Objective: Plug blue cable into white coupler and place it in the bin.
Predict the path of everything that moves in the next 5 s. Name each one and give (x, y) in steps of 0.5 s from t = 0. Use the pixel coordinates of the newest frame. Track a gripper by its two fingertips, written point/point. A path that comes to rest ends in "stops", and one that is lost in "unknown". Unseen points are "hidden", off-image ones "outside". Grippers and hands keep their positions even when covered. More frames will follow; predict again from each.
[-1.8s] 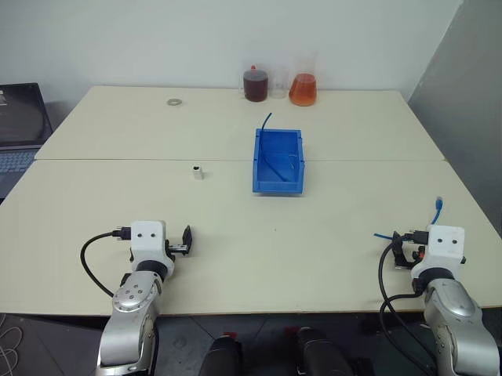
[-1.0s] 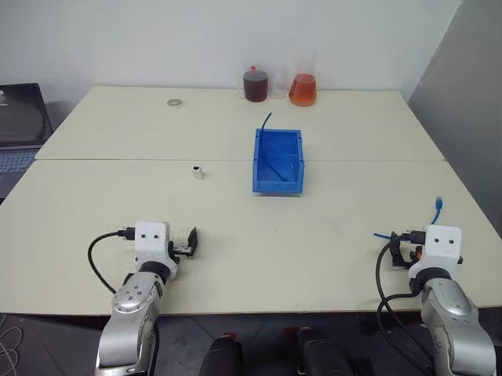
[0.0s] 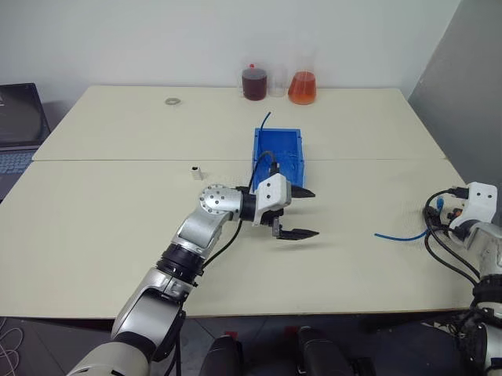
blue ethernet cable: (417, 230) (417, 230) (411, 234) (329, 231) (274, 239) (275, 245) (273, 245) (273, 246) (274, 246) (283, 211) (312, 162)
left gripper: (316, 195)/(319, 233) (315, 193)/(318, 231) (288, 179)/(294, 218) (221, 217)/(243, 239) (180, 258)/(215, 265) (185, 253)/(217, 266) (203, 237)/(219, 261) (217, 231)/(222, 256) (223, 236)/(225, 246) (233, 211)/(233, 216) (261, 177)/(263, 182)
right gripper: (428, 207)/(457, 206) (431, 208)/(442, 207) (391, 209)/(395, 206) (293, 211)/(295, 207) (237, 227)/(238, 220) (244, 239)/(247, 218) (268, 232)/(274, 204) (282, 225)/(293, 200) (283, 222)/(296, 197) (278, 199)/(294, 180) (282, 195)/(297, 184)

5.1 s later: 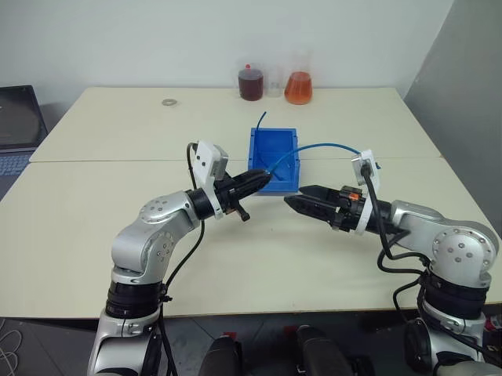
blue ethernet cable: (319, 153) (335, 165) (334, 166) (337, 167) (351, 140) (368, 115) (373, 117) (373, 114) (372, 113) stops
left gripper: (269, 172)/(271, 176) (278, 179)/(280, 185) (280, 181)/(282, 185) (282, 182)/(284, 187) (285, 164)/(287, 167) (286, 157)/(289, 160) (289, 157)/(292, 160) (290, 157)/(292, 160) (289, 157)/(291, 160) (232, 172)/(252, 174) (175, 187)/(213, 189)
right gripper: (284, 198)/(299, 189) (274, 186)/(278, 182) (273, 174)/(278, 172) (283, 179)/(288, 177) (283, 173)/(288, 168) (293, 146)/(300, 146) (285, 148)/(293, 146) (287, 150)/(293, 149) (289, 154)/(294, 152) (293, 150)/(298, 149) (297, 147)/(302, 146)

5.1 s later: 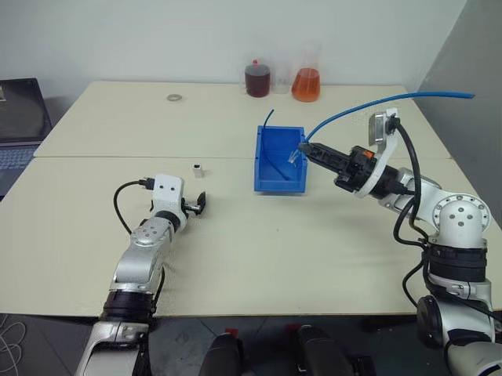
blue ethernet cable: (373, 109) (373, 109) (373, 108) (370, 113) (362, 125) (325, 154) (304, 193) (300, 218) (302, 228) (301, 230) (304, 204)
white coupler: (197, 172) (197, 172) (197, 172) (199, 177) (210, 206) (260, 229) (264, 233) (264, 238) (263, 240) (263, 241) (263, 226)
left gripper: (164, 190)/(205, 192) (180, 175)/(217, 175) (183, 172)/(213, 172) (195, 175)/(205, 178) (213, 203)/(219, 212) (262, 225)/(267, 237) (267, 231)/(271, 243) (266, 236)/(271, 248) (266, 237)/(270, 249) (265, 238)/(270, 250) (262, 230)/(268, 245)
right gripper: (298, 146)/(303, 145) (297, 146)/(302, 145) (296, 146)/(301, 145) (295, 152)/(299, 151) (291, 174)/(295, 171) (271, 201)/(275, 197) (259, 216)/(262, 211) (261, 230)/(263, 225) (261, 235)/(263, 230) (260, 237)/(263, 231) (262, 218)/(265, 213)

